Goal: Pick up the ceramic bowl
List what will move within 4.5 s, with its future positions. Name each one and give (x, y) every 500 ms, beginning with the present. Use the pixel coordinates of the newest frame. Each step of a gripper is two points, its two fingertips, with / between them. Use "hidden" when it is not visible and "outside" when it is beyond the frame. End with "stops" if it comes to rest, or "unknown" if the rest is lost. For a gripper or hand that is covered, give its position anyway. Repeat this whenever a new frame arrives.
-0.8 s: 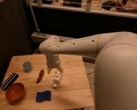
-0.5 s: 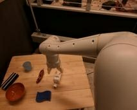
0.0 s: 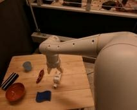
robot's right gripper: (48, 72)/(62, 71) (48, 72)/(62, 71) (48, 72)/(62, 71) (48, 72)/(61, 71) (37, 75)/(50, 70) (24, 81)/(37, 73) (16, 88)/(27, 78) (15, 91)/(25, 80) (18, 89)/(23, 84) (20, 84)/(21, 83)

